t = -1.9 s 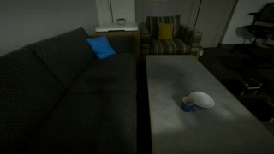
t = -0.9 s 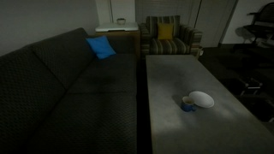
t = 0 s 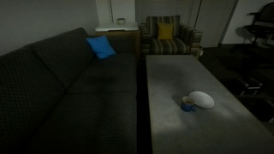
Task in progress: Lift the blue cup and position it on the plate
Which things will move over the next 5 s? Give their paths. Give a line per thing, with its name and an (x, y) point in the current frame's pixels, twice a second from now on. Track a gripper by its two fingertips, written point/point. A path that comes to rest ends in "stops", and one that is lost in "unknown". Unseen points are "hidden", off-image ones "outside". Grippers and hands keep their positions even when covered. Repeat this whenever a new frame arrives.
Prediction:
black robot gripper: outside outside outside (248, 20)/(265, 18) (236, 34)/(253, 33) (223, 53)/(238, 51) (214, 65)/(229, 62) (204, 77)/(219, 74) (195, 89)/(209, 87) (192, 96)/(205, 93) (190, 102)/(203, 99)

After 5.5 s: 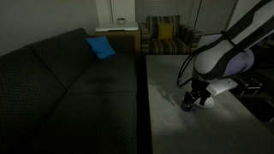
blue cup: (188, 104) (188, 104) (188, 104) (188, 104) (188, 104) (188, 104) (188, 104) (188, 103) (187, 99) (186, 96) (192, 92)
black robot gripper: (188, 108)/(201, 105) (186, 109)/(199, 106) (185, 108)/(198, 105) (188, 110)/(199, 107) (191, 112)/(199, 109) (191, 113)/(199, 110) (191, 112)/(197, 110) (192, 110)/(195, 109) (191, 106)/(194, 105) (190, 102)/(193, 101) (196, 98)/(198, 97)

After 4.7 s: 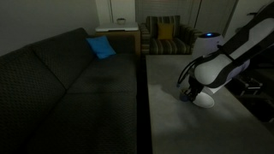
blue cup: (186, 95) (195, 91) (201, 92) (203, 97) (204, 98) (202, 97) stops
black robot gripper: (190, 101)/(192, 99) (199, 97)/(202, 95) (206, 99)/(208, 98) (207, 103)/(209, 102) (208, 104)/(210, 103) (206, 104)/(208, 103) stops

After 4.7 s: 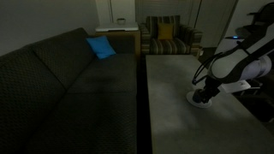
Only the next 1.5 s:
black robot gripper: (204, 103)/(206, 101) (205, 103)/(207, 101) (201, 102)/(211, 100) (200, 99)/(213, 98)

